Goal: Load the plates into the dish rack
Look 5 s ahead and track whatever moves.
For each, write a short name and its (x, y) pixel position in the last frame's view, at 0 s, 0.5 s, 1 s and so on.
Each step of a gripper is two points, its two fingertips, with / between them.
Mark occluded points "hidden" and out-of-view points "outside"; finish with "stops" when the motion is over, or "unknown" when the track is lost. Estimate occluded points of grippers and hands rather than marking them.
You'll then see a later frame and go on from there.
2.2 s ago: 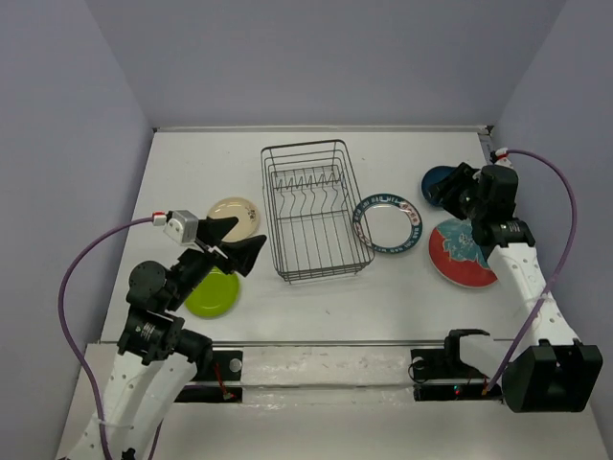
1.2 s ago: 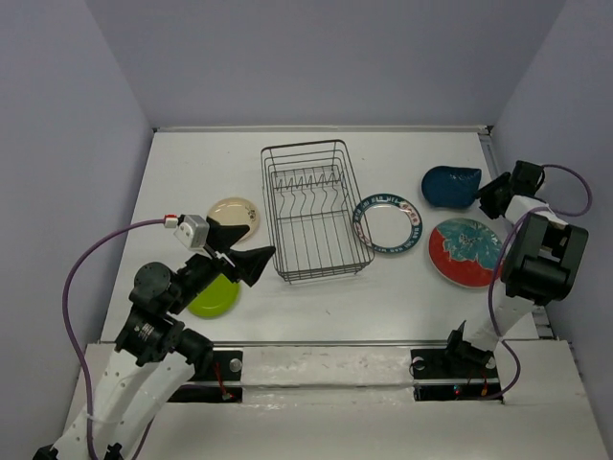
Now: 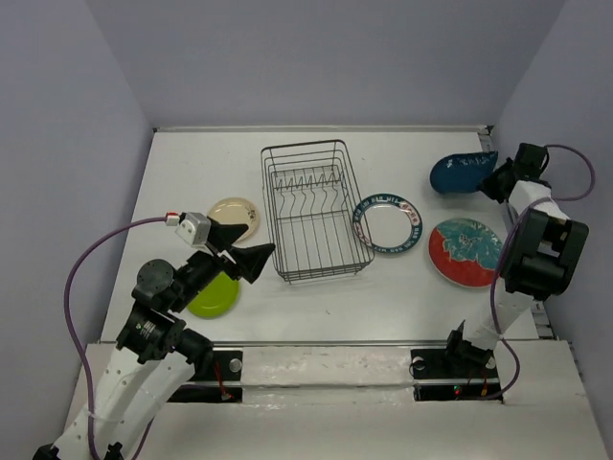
dark blue leaf-shaped plate: (463, 172) (408, 118) (350, 141) (341, 162) (342, 166) (338, 171) (335, 178) stops
robot's left gripper: (248, 225)/(274, 243) (244, 223)/(271, 237) (236, 221)/(266, 232) stops
robot's right gripper: (479, 184)/(479, 184) (424, 106)/(424, 106) (360, 135)/(360, 135) (364, 142)/(364, 142) (359, 153)/(359, 153) (346, 158)/(347, 157) (332, 169)/(341, 166) (351, 164)/(371, 163) (400, 245)/(411, 250) (404, 247)/(412, 256) (403, 243)/(403, 243)

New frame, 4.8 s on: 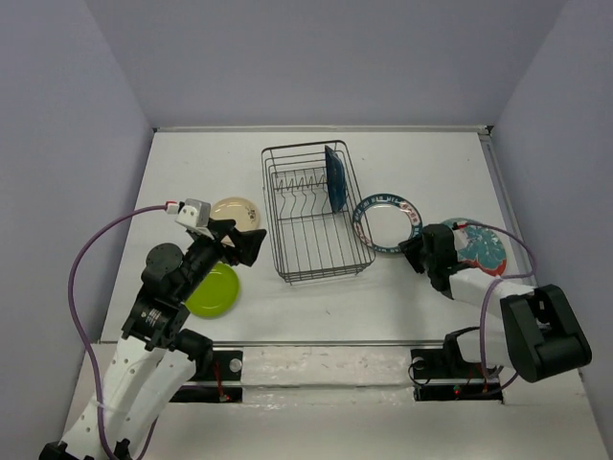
white plate with teal lettered rim: (387, 223) (400, 206) (385, 143) (324, 151) (317, 163) (320, 176) (320, 169) stops
black wire dish rack: (316, 211) (316, 211) (316, 211) (316, 211) (316, 211) (316, 211) (316, 199) stops
robot's left gripper: (235, 220)/(264, 229) (237, 220)/(266, 229) (234, 219)/(264, 227) (219, 219)/(250, 221) (217, 219)/(248, 221) (218, 219)/(249, 221) (219, 219)/(250, 221) (221, 220)/(252, 222) (225, 222)/(255, 230) (230, 226)/(259, 238) (231, 227)/(259, 239)
robot's right gripper: (401, 244)/(406, 251) (422, 225)/(422, 225) (404, 137)/(404, 137) (339, 147)/(339, 147) (326, 162)/(326, 162) (327, 179)/(327, 179) (330, 160)/(331, 160) (319, 166)/(346, 164) (484, 233)/(485, 234) (490, 258)/(498, 283) (480, 255)/(486, 274)

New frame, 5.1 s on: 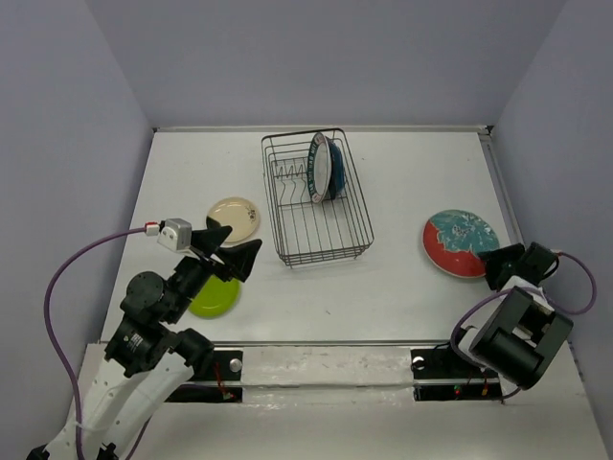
red and teal floral plate: (461, 243) (444, 234) (443, 168) (331, 107) (308, 130) (309, 145) (308, 162) stops
robot's left gripper: (231, 226)/(260, 239) (233, 224)/(262, 234) (231, 221)/(261, 227) (230, 220)/(260, 226) (230, 220)/(260, 226) (229, 220)/(260, 226) (229, 219)/(259, 223) (225, 220)/(254, 216) (204, 223)/(220, 210) (202, 238)/(211, 224) (203, 232)/(209, 220)
robot's right gripper: (478, 254)/(481, 267) (461, 255)/(461, 255) (467, 184)/(467, 184) (363, 102)/(363, 102) (324, 120)/(324, 120) (326, 135)/(326, 135) (317, 147)/(318, 147) (302, 151)/(317, 148) (317, 176)/(332, 172) (318, 208)/(331, 205) (316, 206)/(327, 203)

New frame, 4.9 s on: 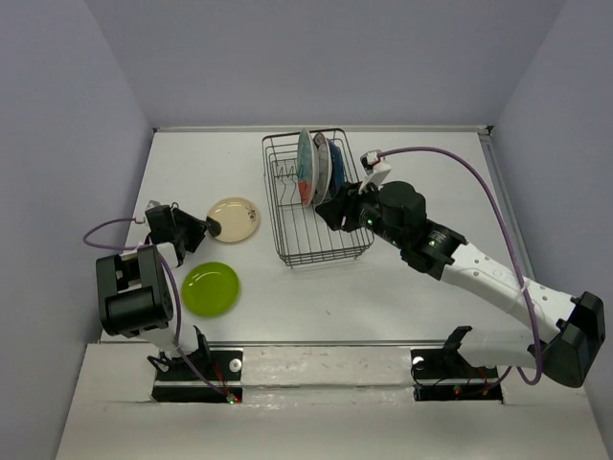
small cream plate: (233, 219) (233, 218) (232, 201) (245, 181) (276, 207) (281, 179) (291, 150) hidden hidden hidden hidden
robot's left gripper: (202, 233)/(208, 222) (212, 227)/(214, 223) (203, 207)/(203, 207) (218, 190)/(218, 190) (246, 208)/(247, 208) (232, 204)/(260, 209) (229, 211)/(259, 217) stops
robot's right gripper: (316, 206)/(328, 203) (311, 209)/(322, 205) (296, 217)/(313, 210) (269, 211)/(290, 197) (279, 207)/(289, 202) (290, 172)/(291, 172) (302, 152)/(303, 151) (301, 163)/(301, 163) (302, 162)/(302, 162) (309, 159)/(309, 159) (302, 161)/(309, 160)

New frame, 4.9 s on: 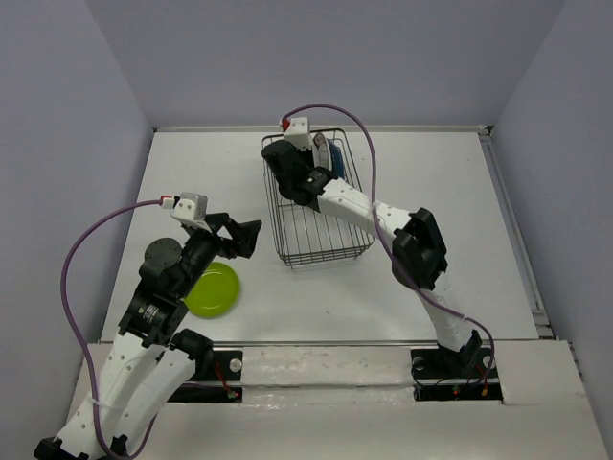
lime green plate: (211, 289) (211, 289) (211, 289) (211, 289) (207, 293) (214, 261) (274, 134) hidden hidden (287, 179) (287, 179)
robot's left gripper: (228, 213)/(260, 220) (221, 212)/(253, 217) (183, 204)/(218, 202) (168, 211)/(203, 208) (175, 211)/(210, 210) (176, 211)/(211, 210) (178, 211)/(212, 210) (179, 211)/(214, 211) (179, 211)/(214, 211) (181, 211)/(216, 210) (186, 209)/(220, 208)
robot's right gripper: (308, 160)/(308, 160) (289, 173)/(308, 171) (243, 217)/(254, 211) (219, 275)/(232, 265) (222, 279)/(231, 273) (231, 262)/(231, 262) (292, 131)/(292, 131) (304, 138)/(304, 138) (301, 147)/(301, 147) (285, 168)/(292, 165) (300, 165)/(329, 156)

